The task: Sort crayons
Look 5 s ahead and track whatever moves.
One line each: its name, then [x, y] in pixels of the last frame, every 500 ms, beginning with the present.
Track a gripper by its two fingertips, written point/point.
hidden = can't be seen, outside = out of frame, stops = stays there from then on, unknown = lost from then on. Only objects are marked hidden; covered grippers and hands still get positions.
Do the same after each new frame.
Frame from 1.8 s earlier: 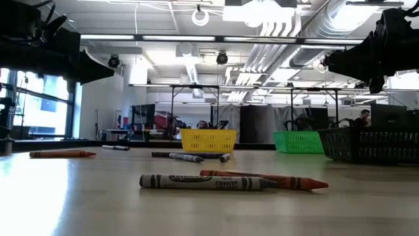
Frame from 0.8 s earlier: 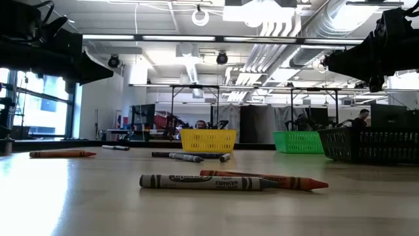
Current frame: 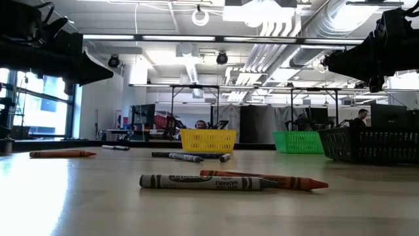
robot's left gripper: [113, 75]/[113, 74] [114, 76]/[114, 76] [117, 67]/[117, 66] [114, 34]/[114, 33] outside [128, 16]/[128, 16] [154, 19]/[154, 18] [152, 9]/[152, 8] [153, 12]/[153, 11] stops
robot's right gripper: [329, 62]/[329, 68] [329, 61]/[329, 68] [331, 52]/[329, 60] [322, 30]/[321, 38] [308, 22]/[310, 30] [344, 49]/[349, 53] outside outside outside outside outside

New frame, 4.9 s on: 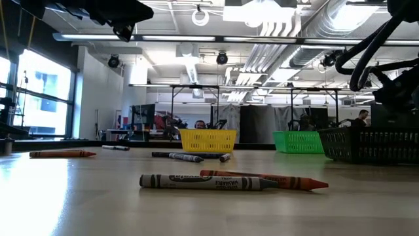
orange crayon: hidden hidden hidden hidden [390, 96] [355, 93] [326, 94] [315, 101] [305, 118] [305, 125] hidden
robot's left gripper: [153, 14]/[153, 13] [153, 14]/[152, 14] [153, 14]/[152, 14] [153, 14]/[152, 14] [153, 14]/[152, 14] [155, 19]/[155, 18] [155, 19]/[155, 19] [152, 31]/[152, 31] [156, 36]/[156, 36] stops
robot's right gripper: outside outside outside outside outside [337, 85]/[337, 85] [320, 89]/[320, 89] [307, 92]/[307, 92] [298, 109]/[298, 109] [299, 122]/[299, 122] [297, 125]/[302, 123]

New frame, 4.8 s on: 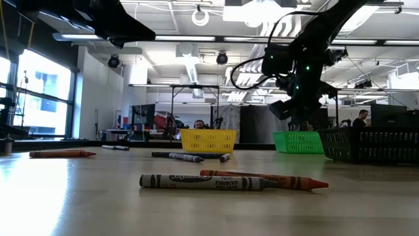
gray crayon: hidden hidden hidden hidden hidden hidden hidden hidden hidden [397, 68] [385, 103]
robot's left gripper: [156, 36]/[156, 36] [156, 36]/[156, 36] [157, 33]/[157, 33] [163, 8]/[163, 8] [163, 4]/[163, 3] [163, 4]/[163, 4] [163, 7]/[163, 7] stops
robot's right gripper: [297, 124]/[301, 123] [296, 121]/[301, 120] [311, 95]/[317, 98] outside outside outside outside outside outside outside [378, 103]/[378, 103]

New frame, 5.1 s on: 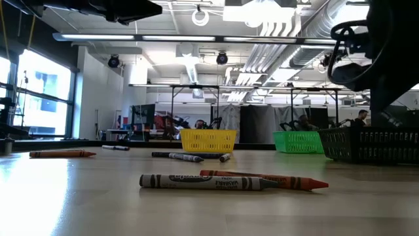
orange crayon: hidden hidden hidden hidden hidden hidden hidden hidden hidden [329, 58] [306, 71]
robot's left gripper: [163, 10]/[162, 9] [162, 11]/[162, 10] [162, 13]/[162, 13] [161, 22]/[160, 21] [161, 22]/[160, 21] [160, 22]/[160, 21] [160, 22]/[160, 22] [160, 22]/[160, 22] [160, 22]/[160, 22] [161, 20]/[161, 20] [164, 1]/[164, 0]
robot's right gripper: [379, 109]/[379, 109] [371, 117]/[378, 115] [373, 86]/[384, 84] outside outside outside outside outside outside [323, 51]/[324, 51] [304, 63]/[304, 63]

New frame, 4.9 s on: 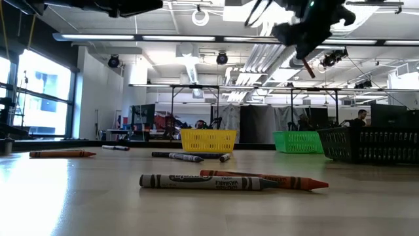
orange crayon: [306, 64] [309, 100] hidden hidden hidden hidden hidden hidden hidden hidden hidden
robot's left gripper: [163, 3]/[163, 3] outside [164, 10]/[165, 10] [164, 11]/[165, 11] [165, 13]/[165, 13] stops
robot's right gripper: [303, 57]/[303, 57] [304, 96]/[304, 96] [297, 122]/[297, 122] [291, 120]/[296, 120] [291, 75]/[297, 80] outside outside outside outside outside outside

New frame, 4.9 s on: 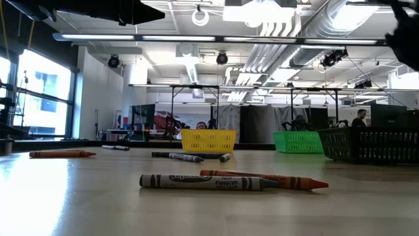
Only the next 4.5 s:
robot's left gripper: [165, 14]/[165, 14] [165, 14]/[165, 14] [165, 14]/[165, 14] [165, 14]/[165, 14] [165, 14]/[165, 14] [165, 18]/[165, 18] [158, 5]/[158, 5] outside outside outside
robot's right gripper: outside [380, 105]/[380, 104] [375, 106]/[375, 106] [373, 106]/[381, 105] [316, 99]/[323, 101] [252, 103]/[258, 105] [231, 119]/[236, 120] [223, 118]/[227, 120] [208, 123]/[213, 125] [205, 124]/[209, 128]

